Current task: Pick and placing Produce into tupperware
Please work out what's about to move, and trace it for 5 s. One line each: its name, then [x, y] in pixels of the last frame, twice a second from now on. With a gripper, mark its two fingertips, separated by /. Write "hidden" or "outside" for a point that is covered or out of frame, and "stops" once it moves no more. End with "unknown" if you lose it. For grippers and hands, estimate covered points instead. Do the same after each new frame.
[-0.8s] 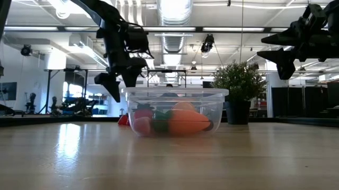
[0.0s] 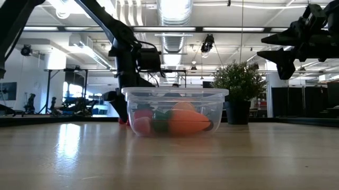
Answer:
red toy produce piece: [126, 120] [127, 119] [127, 119] [127, 119] [127, 119] [127, 119] [127, 119] [127, 119] [128, 119] [136, 90] [157, 79]
robot's left gripper: [125, 119]/[136, 118] [133, 119]/[139, 119] [139, 108]/[143, 107] [155, 74]/[156, 67] [131, 72]/[141, 70] [122, 94]/[130, 93] [118, 115]/[126, 116] [123, 118]/[131, 117] [122, 121]/[128, 121] [130, 103]/[134, 102] [159, 26]/[162, 14]

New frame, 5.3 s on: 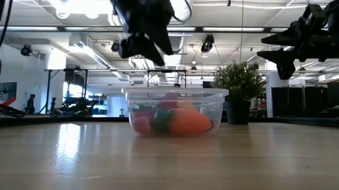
red toy produce piece: [170, 102] [174, 108] stops
robot's left gripper: [162, 61]/[168, 52] outside outside outside outside outside outside [62, 6]/outside [65, 14]/outside [66, 18]/[51, 4] [66, 18]/[50, 4]

